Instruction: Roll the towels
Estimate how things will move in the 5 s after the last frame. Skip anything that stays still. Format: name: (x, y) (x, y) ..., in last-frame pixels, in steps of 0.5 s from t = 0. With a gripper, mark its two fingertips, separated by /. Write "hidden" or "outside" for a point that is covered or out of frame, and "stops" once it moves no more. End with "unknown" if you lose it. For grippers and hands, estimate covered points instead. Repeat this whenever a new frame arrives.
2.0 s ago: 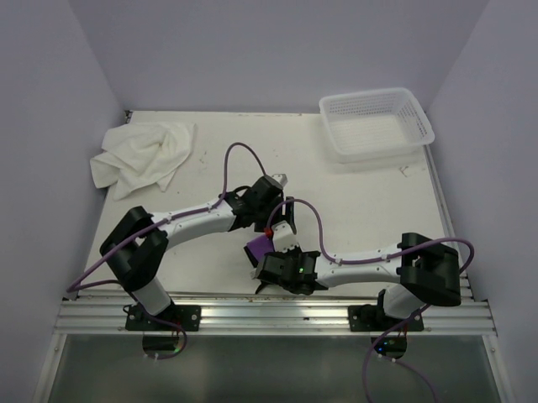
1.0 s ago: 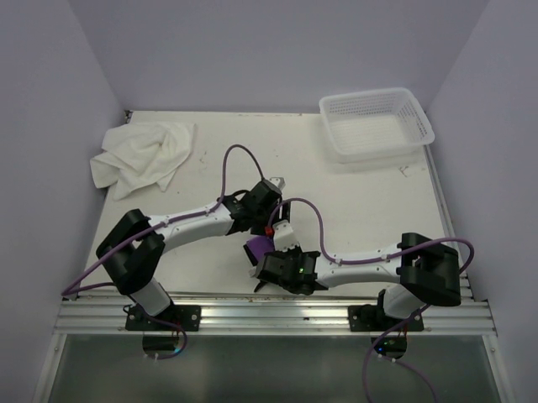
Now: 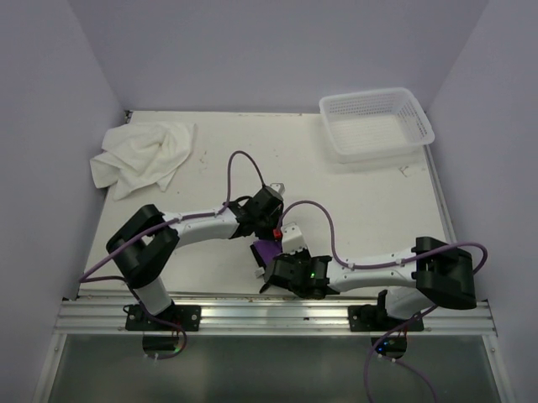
purple towel with black trim: (272, 257) (271, 259) (267, 264) (264, 268) (263, 267) (261, 259) (260, 259) (257, 259) (254, 259) stops
robot's left gripper: (279, 237)/(282, 237) (278, 239)/(278, 239) (273, 244)/(273, 244) (270, 248)/(270, 248) (268, 249)/(268, 249) (261, 238)/(261, 238) (258, 239)/(258, 239) (255, 240)/(255, 240) stops
robot's right gripper: (295, 261)/(298, 260) (290, 265)/(292, 263) (278, 274)/(280, 273) (271, 283)/(272, 281) (267, 293)/(268, 289) (259, 311)/(264, 301) (278, 271)/(288, 265) (277, 263)/(289, 263) (269, 261)/(281, 264) (266, 265)/(275, 267) (264, 270)/(266, 270)

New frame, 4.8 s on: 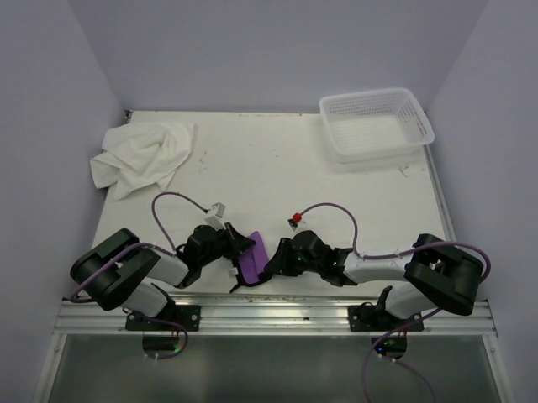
robot's left gripper: (253, 240)/(253, 240) (253, 240)/(253, 240) (250, 227)/(260, 224) (252, 230)/(266, 227) (250, 238)/(265, 235) (248, 241)/(263, 239) (247, 243)/(262, 241) (247, 241)/(257, 240) (250, 240)/(254, 240) (252, 243)/(252, 243) (248, 248)/(248, 248)

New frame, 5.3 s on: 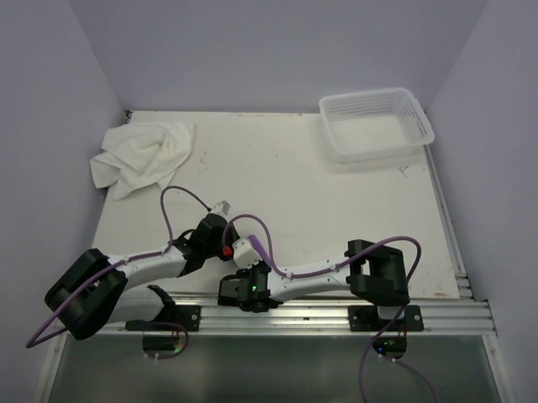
robot's left gripper: (249, 249)/(249, 249) (247, 249)/(247, 249) (244, 249)/(244, 249) (243, 249)/(243, 249) (242, 250)/(242, 250) (242, 251)/(242, 251) (235, 253)/(241, 251) (232, 247)/(239, 244) (235, 244)/(244, 242) (234, 248)/(241, 246) (235, 251)/(237, 250)
robot's right gripper: (266, 272)/(268, 271) (260, 287)/(273, 279) (265, 272)/(282, 266) (261, 264)/(277, 267) (257, 267)/(268, 270) (254, 276)/(262, 275) (259, 275)/(262, 274) stops

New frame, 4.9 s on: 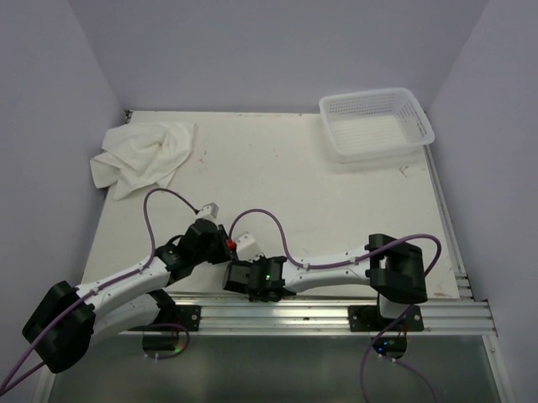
purple towel with black trim: (250, 265) (250, 265) (250, 265) (250, 266) (250, 266) (249, 266) (249, 266) (249, 266) (252, 265) (259, 250) (282, 188)
robot's left gripper: (235, 251)/(238, 250) (235, 252)/(235, 252) (233, 253)/(233, 253) (233, 253)/(233, 253) (233, 253)/(233, 253) (232, 254)/(232, 254) (232, 254)/(232, 254) (229, 256)/(233, 254) (221, 245)/(234, 242) (208, 221)/(225, 217) (198, 202)/(222, 198)
robot's right gripper: (259, 278)/(262, 276) (255, 280)/(263, 275) (244, 286)/(263, 273) (249, 274)/(268, 266) (240, 274)/(258, 267) (241, 271)/(258, 266) (241, 272)/(253, 269) (244, 271)/(251, 270) (251, 268)/(256, 266) (260, 253)/(265, 251) (269, 179)/(275, 178)

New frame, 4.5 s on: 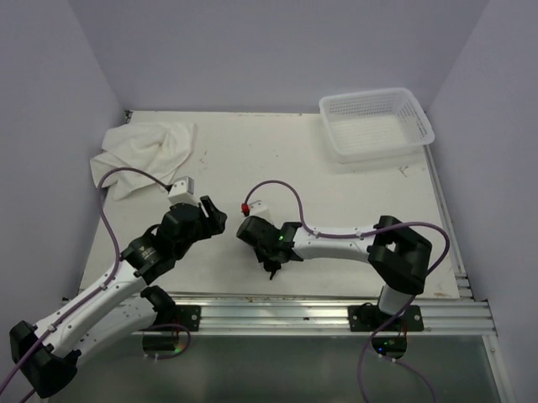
purple towel with black trim: (260, 249) (284, 184) (308, 119) (327, 109) (344, 114) (344, 123) (343, 131) stops
robot's left gripper: (207, 219)/(224, 215) (198, 201)/(222, 197) (196, 193)/(221, 192) (196, 194)/(221, 193) (196, 194)/(221, 193) (196, 194)/(221, 194) (197, 195)/(222, 194) (197, 194)/(222, 194) (197, 193)/(222, 193) (197, 193)/(223, 193) (194, 184)/(222, 185)
robot's right gripper: (261, 251)/(266, 248) (270, 172)/(275, 171) (303, 112)/(308, 112) (330, 104)/(335, 104) (344, 116)/(349, 115) (343, 136)/(347, 136) (338, 137)/(347, 135) (335, 138)/(348, 136) (334, 133)/(351, 131) (338, 118)/(357, 117) (329, 117)/(334, 117)

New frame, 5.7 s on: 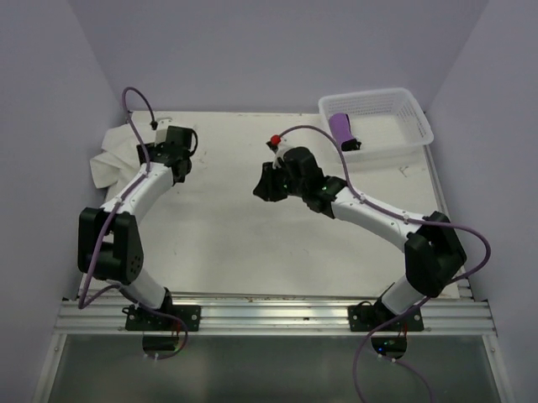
white towel: (142, 156) (142, 156) (144, 159) (159, 178) (186, 211) (234, 222) (238, 222) stops
robot's left gripper: (145, 173)/(171, 168) (124, 194)/(143, 191) (147, 188)/(147, 188) (197, 169)/(197, 169) (246, 209)/(246, 209) (309, 202)/(310, 202) (291, 179)/(313, 179) (183, 169)/(210, 160) (163, 183)/(191, 174) (164, 189)/(192, 180) (166, 193)/(194, 184)
robot's right gripper: (255, 191)/(258, 190) (263, 224)/(267, 222) (276, 229)/(280, 227) (292, 232)/(297, 230) (291, 233)/(297, 231) (318, 227)/(329, 225) (321, 239)/(331, 238) (290, 277)/(297, 271) (262, 302)/(267, 293) (261, 307)/(265, 298) (259, 304)/(261, 299)

